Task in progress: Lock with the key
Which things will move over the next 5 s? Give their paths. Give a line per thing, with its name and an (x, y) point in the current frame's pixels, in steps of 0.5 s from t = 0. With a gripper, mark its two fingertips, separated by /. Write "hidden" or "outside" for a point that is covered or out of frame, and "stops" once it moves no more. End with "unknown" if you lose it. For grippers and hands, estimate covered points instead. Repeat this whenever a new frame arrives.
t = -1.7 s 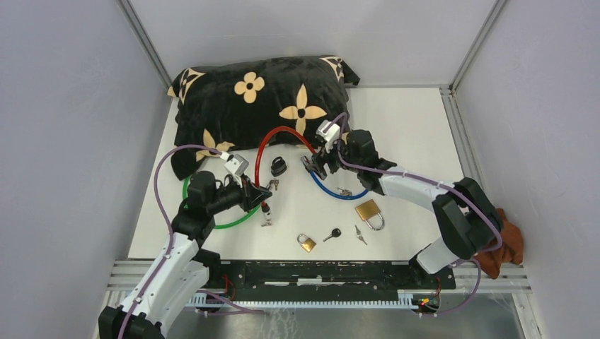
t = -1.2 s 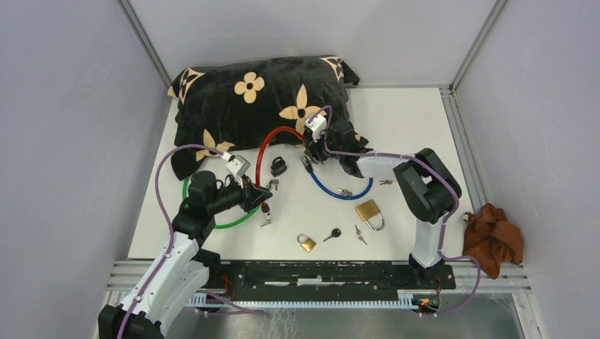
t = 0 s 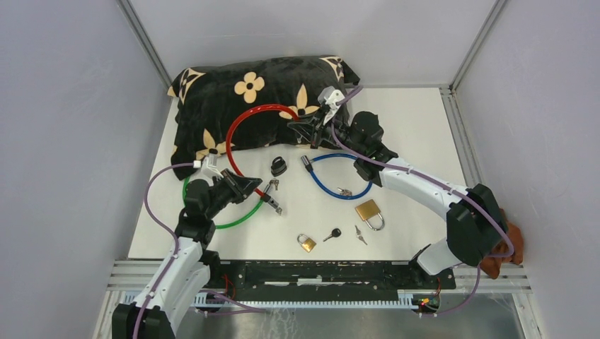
red cable lock: (260, 148) (259, 145) (261, 145) (271, 160) (278, 178) (271, 209) (268, 232) (271, 211) (274, 193) (279, 202) (282, 209)
robot's left gripper: (258, 180)/(259, 179) (258, 177)/(260, 176) (260, 180)/(264, 179) (241, 159)/(242, 159) (253, 151)/(254, 152) (279, 176)/(279, 178) (280, 169)/(280, 171) (275, 157)/(281, 173) (251, 151)/(267, 168) (248, 136)/(264, 157) (279, 165)/(288, 191)
robot's right gripper: (290, 121)/(291, 120) (283, 113)/(284, 112) (283, 97)/(284, 96) (308, 154)/(310, 148) (334, 198)/(331, 170) (297, 175)/(301, 143) (270, 187)/(267, 157) (271, 169)/(271, 162) (313, 156)/(316, 150) (331, 167)/(334, 161) (322, 185)/(324, 180)

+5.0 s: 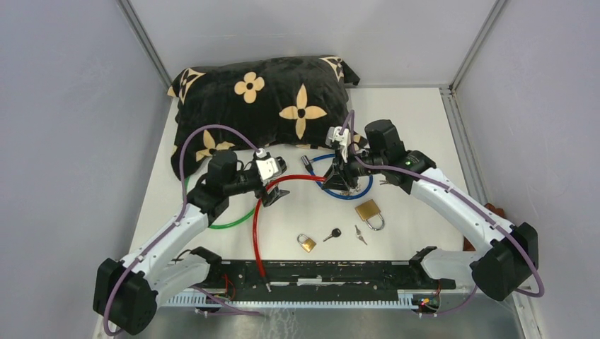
red cable lock: (281, 209) (281, 220) (281, 230) (273, 236) (271, 236) (273, 226) (286, 200) (295, 178) (299, 173) (299, 169) (293, 165)
robot's left gripper: (279, 165)/(289, 191) (282, 174)/(283, 176) (286, 183)/(286, 186) (287, 180)/(287, 183) (287, 189)/(287, 192) (284, 185)/(285, 189) (281, 181)/(284, 200) (268, 184)/(275, 206) (274, 186)/(285, 206) (277, 196)/(284, 219) (284, 199)/(288, 207)
robot's right gripper: (322, 185)/(323, 180) (324, 193)/(324, 177) (340, 159)/(352, 123) (289, 193)/(292, 161) (264, 186)/(269, 161) (268, 173)/(269, 170) (308, 152)/(310, 148) (332, 126)/(334, 123) (336, 124)/(338, 122) (332, 124)/(335, 121) (327, 127)/(329, 124)

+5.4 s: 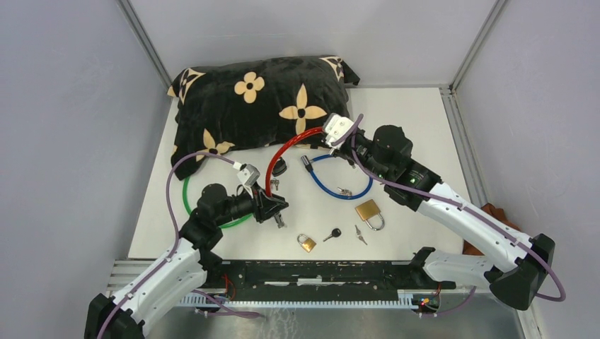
red cable lock: (289, 162) (286, 165) (285, 168) (290, 166) (294, 165) (293, 168) (294, 179) (286, 183) (280, 183) stops
black-headed key: (334, 234) (334, 234) (334, 234) (334, 234) (334, 234) (334, 234) (338, 234) (351, 235) stops
robot's left gripper: (285, 200)/(288, 203) (279, 188)/(281, 190) (276, 180)/(278, 183) (275, 177)/(277, 180) (272, 172)/(274, 175) (267, 166)/(270, 169) (268, 167)/(268, 167) (263, 171)/(263, 172) (244, 154)/(263, 171) (225, 159)/(232, 170) (228, 174)/(228, 175)
robot's right gripper: (321, 128)/(323, 124) (314, 156)/(317, 153) (300, 177)/(304, 169) (296, 176)/(306, 159) (303, 181)/(318, 162) (317, 160)/(339, 145) (309, 187)/(326, 178) (307, 169)/(322, 159) (316, 192)/(326, 182) (326, 201)/(338, 188) (327, 200)/(338, 187)

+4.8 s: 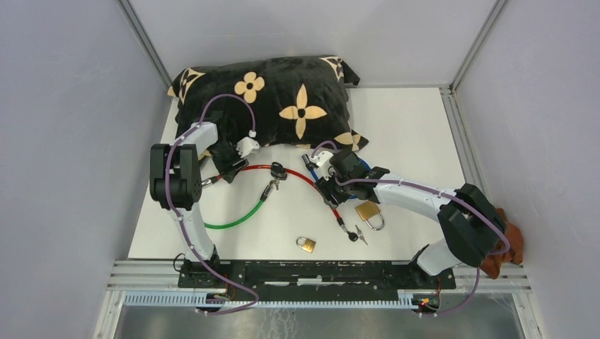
red cable lock: (278, 183) (279, 175) (280, 168) (281, 167) (289, 147) (295, 146) (296, 167) (292, 172) (287, 174) (280, 182) (283, 173)
robot's left gripper: (226, 171)/(231, 182) (228, 172)/(228, 172) (233, 156)/(233, 156) (237, 156)/(237, 156) (237, 145)/(247, 158) (235, 134)/(253, 160) (264, 170)/(271, 195) (269, 183)/(270, 186) (258, 178)/(259, 181) stops
robot's right gripper: (327, 201)/(338, 189) (317, 190)/(330, 173) (300, 167)/(309, 152) (298, 159)/(299, 156) (303, 131)/(304, 129) (314, 114)/(315, 111) (300, 141)/(300, 137) (294, 157)/(294, 148) (320, 183)/(324, 156) (319, 196)/(321, 174) (317, 179)/(317, 177)

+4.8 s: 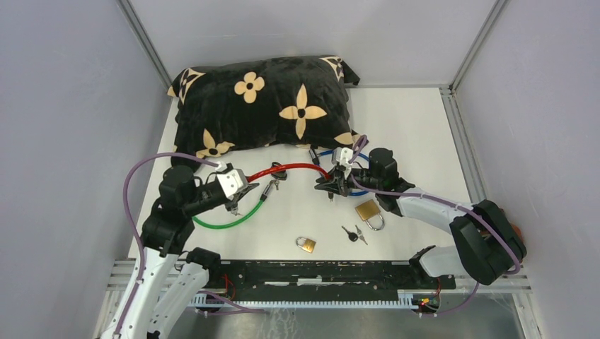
red cable lock: (281, 177) (286, 163) (291, 150) (293, 146) (285, 148) (260, 155) (236, 164) (234, 162) (231, 161) (231, 158) (230, 153)
robot's left gripper: (258, 180)/(259, 182) (265, 188)/(267, 192) (268, 190)/(274, 205) (264, 190)/(269, 198) (272, 194)/(272, 196) (260, 174)/(261, 174) (249, 172)/(249, 171) (248, 172)/(248, 170) (245, 168)/(245, 167) (246, 164)/(245, 163) (244, 157)/(243, 156)
robot's right gripper: (316, 183)/(316, 182) (321, 137)/(322, 134) (315, 128)/(315, 124) (312, 122)/(313, 118) (312, 122)/(312, 118) (272, 149)/(273, 145) (249, 168)/(250, 164) (247, 165)/(248, 162) (247, 164)/(248, 161) stops

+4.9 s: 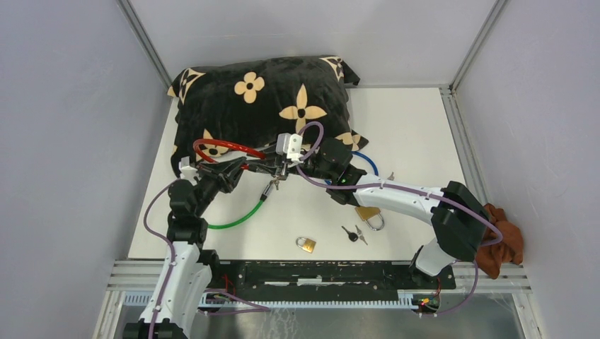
red cable lock: (231, 155) (229, 146) (225, 140) (222, 130) (216, 122) (216, 122) (213, 124) (212, 126) (212, 133) (205, 140) (205, 141)
robot's left gripper: (245, 159)/(244, 157) (243, 155)/(242, 154) (243, 155)/(243, 153) (236, 147)/(236, 146) (235, 147)/(235, 147) (237, 148)/(237, 149) (246, 153)/(247, 156) (246, 155)/(247, 158) (247, 159)/(248, 163) stops
robot's right gripper: (246, 160)/(247, 156) (246, 150)/(247, 145) (248, 163)/(249, 149) (252, 175)/(250, 152) (253, 172)/(252, 155) (250, 167)/(250, 158) (248, 171)/(249, 162) (249, 170)/(250, 161) (257, 176)/(261, 144) (255, 167)/(254, 134) (259, 174)/(254, 141)

